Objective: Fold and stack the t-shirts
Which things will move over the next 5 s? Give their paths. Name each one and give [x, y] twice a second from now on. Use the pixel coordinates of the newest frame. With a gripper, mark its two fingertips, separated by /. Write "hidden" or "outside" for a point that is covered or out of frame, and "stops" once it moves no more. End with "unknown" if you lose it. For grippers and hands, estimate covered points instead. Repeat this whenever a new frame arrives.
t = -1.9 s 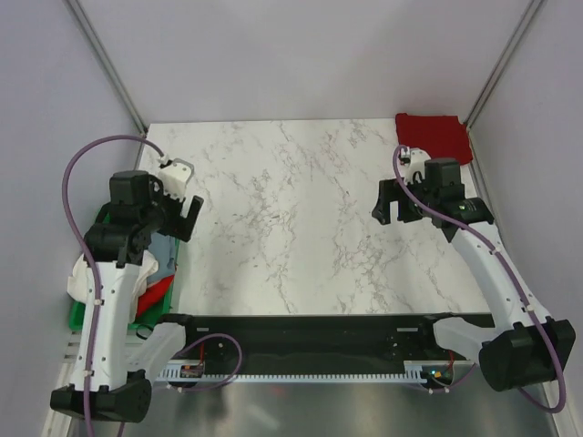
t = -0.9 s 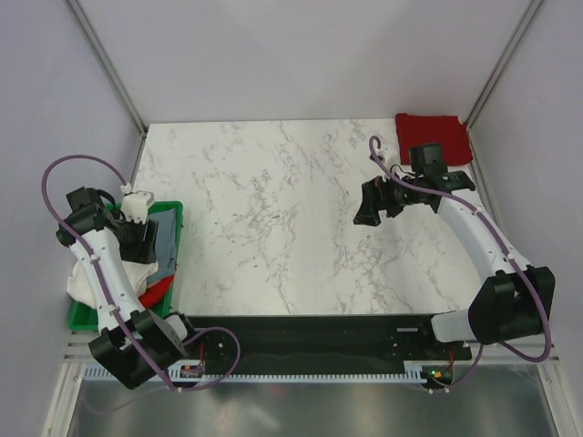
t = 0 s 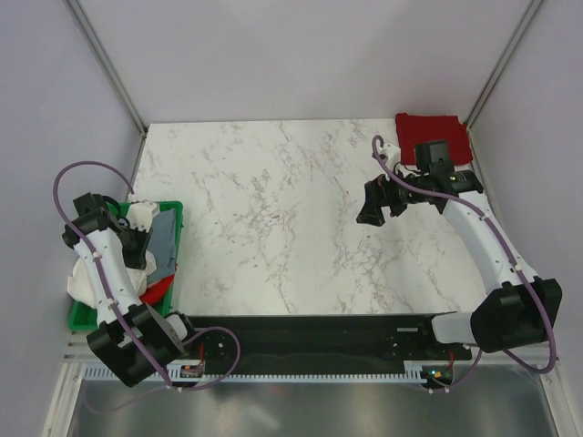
white t-shirt with robot print: [110, 280] [135, 219] [227, 187] [294, 194] [303, 196] [304, 193] [304, 193] [304, 193] [302, 192] [281, 181] [321, 244]
robot's left gripper: [143, 266]/[143, 266] [108, 172]/[108, 172] [230, 124]/[230, 124] [297, 155]/[297, 155] [308, 120]/[313, 126] [191, 127]/[209, 132] [157, 196]/[177, 198] [152, 203]/[172, 203] [153, 202]/[173, 203] [161, 189]/[180, 191] [218, 210]/[231, 217]
robot's right gripper: [357, 219]/[374, 205] [372, 184]/[395, 176] [373, 154]/[394, 151] [376, 155]/[398, 146] [375, 159]/[397, 143] [299, 224]/[304, 197] [261, 228]/[265, 207] [262, 228]/[265, 218] [263, 204]/[263, 204] [321, 116]/[321, 116] [387, 207]/[387, 207]

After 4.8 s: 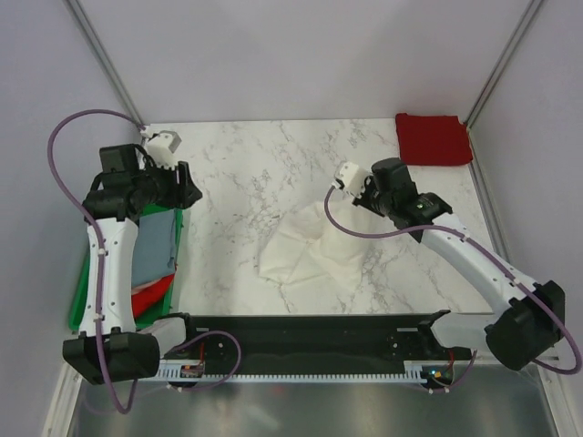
white t-shirt with robot print: [321, 244] [322, 244] [322, 244] [322, 244] [319, 218] [308, 231] [300, 252] [299, 253] [299, 253] [300, 251] [304, 239]
robot's left gripper: [186, 191]/[202, 194] [243, 257]/[253, 268] [254, 263]/[263, 272] [265, 269]/[267, 271] [260, 238]/[260, 238] [239, 227]/[239, 227] [240, 232]/[243, 238] [232, 229]/[236, 233] [229, 229]/[234, 232] [230, 228]/[234, 232] [217, 264]/[222, 270]
robot's right gripper: [370, 193]/[370, 193] [386, 202]/[386, 202] [390, 202]/[390, 202] [390, 202]/[390, 202] [397, 186]/[397, 186] [405, 198]/[405, 198] [389, 205]/[398, 193] [362, 204]/[367, 196] [359, 212]/[363, 206] [358, 217]/[359, 216] [355, 178]/[355, 178]

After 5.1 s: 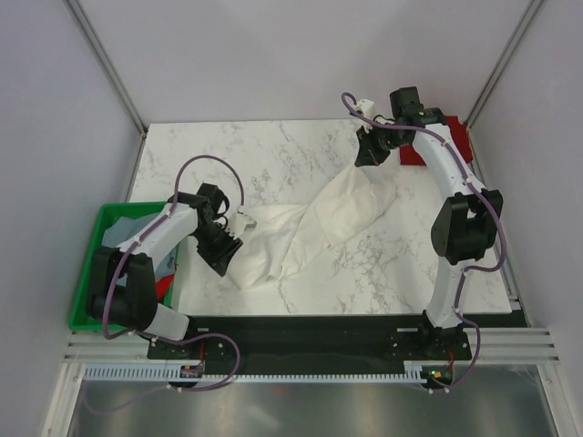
white t-shirt with robot print: [308, 228] [310, 229] [312, 223] [311, 197] [302, 192] [327, 221] [321, 233] stops
robot's left gripper: [218, 268]/[224, 274] [237, 270]/[243, 283] [246, 270]/[246, 270] [224, 187]/[224, 187] [205, 185]/[205, 185] [230, 210]/[230, 210] [238, 215]/[242, 219] [225, 197]/[236, 206] [221, 202]/[232, 211] stops
robot's right gripper: [355, 164]/[355, 164] [354, 170]/[354, 170] [355, 170]/[355, 170] [366, 127]/[366, 127] [395, 119]/[395, 119] [386, 168]/[386, 168] [383, 181]/[394, 173] [391, 214]/[397, 210] [386, 221]/[392, 218] [385, 223]/[391, 220] [390, 224]/[390, 224]

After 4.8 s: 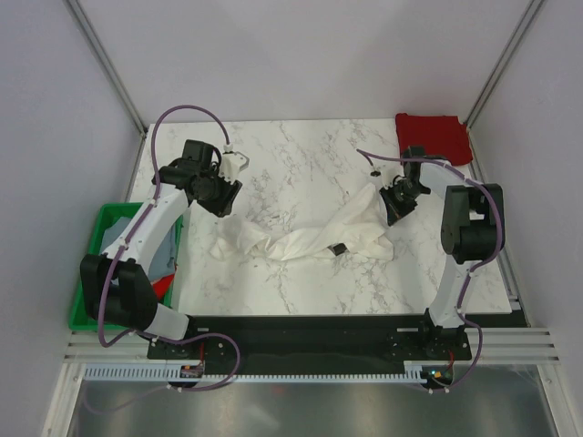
white t-shirt with robot print: [321, 233] [321, 228] [321, 227] [315, 226] [307, 217] [309, 210] [309, 210] [309, 210] [309, 209] [317, 202] [327, 196]
robot's left gripper: [219, 204]/[230, 211] [224, 222]/[234, 231] [240, 237]/[249, 249] [250, 228]/[250, 228] [232, 140]/[238, 146] [234, 182]/[241, 189] [233, 197]/[239, 202] [234, 197]/[238, 200] [235, 201]/[235, 201] [242, 167]/[242, 167] [235, 180]/[241, 185]
robot's right gripper: [389, 224]/[389, 224] [392, 166]/[392, 166] [390, 164]/[390, 164] [390, 168]/[390, 168] [389, 157]/[389, 157] [386, 164]/[386, 164] [386, 164]/[386, 164] [386, 165]/[386, 165] [386, 166]/[386, 166] [404, 131]/[404, 131] [417, 120]/[417, 120]

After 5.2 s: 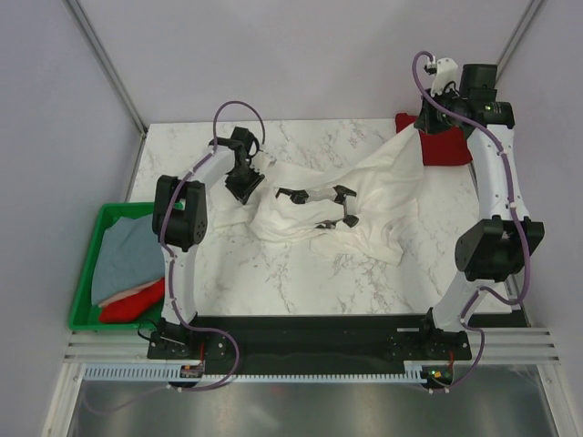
white t-shirt with robot print: [326, 198] [326, 198] [326, 198] [326, 190] [329, 166] [335, 143] [341, 156] [338, 216] [319, 237] [310, 231] [309, 220]
robot's left gripper: [241, 199]/[246, 203] [245, 188]/[250, 192] [250, 189]/[253, 192] [249, 169]/[249, 169] [209, 95]/[209, 95] [170, 86]/[170, 86] [110, 91]/[110, 91] [137, 101]/[137, 101] [219, 163]/[219, 163] [221, 156]/[221, 156] [216, 149]/[216, 149]
robot's right gripper: [416, 124]/[416, 124] [414, 130]/[414, 130] [412, 132]/[412, 132] [418, 114]/[418, 114] [439, 70]/[439, 70] [506, 25]/[506, 25] outside [578, 32]/[578, 32] [406, 129]/[406, 129] [384, 113]/[384, 113] [380, 100]/[380, 100]

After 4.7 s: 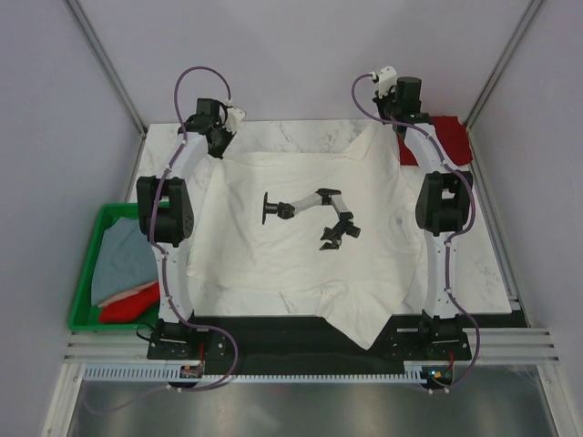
white t-shirt with robot print: [310, 226] [308, 214] [308, 215] [308, 220] [308, 224] [308, 228] [308, 232] stops
robot's left gripper: [219, 153]/[219, 153] [213, 147]/[213, 147] [215, 145]/[215, 145] [213, 147]/[213, 147] [210, 151]/[210, 151] [207, 158]/[207, 158] [207, 165]/[207, 165] [201, 186]/[206, 189] [199, 151]/[212, 156] [198, 168]/[212, 172] [200, 169]/[214, 173]
robot's right gripper: [382, 109]/[382, 109] [378, 98]/[378, 98] [399, 108]/[399, 108] [402, 141]/[402, 141] [405, 156]/[405, 156] [403, 180]/[403, 180] [401, 193]/[401, 193] [396, 217]/[400, 216] [396, 172]/[404, 170] [405, 168]/[412, 166] [399, 169]/[407, 168]

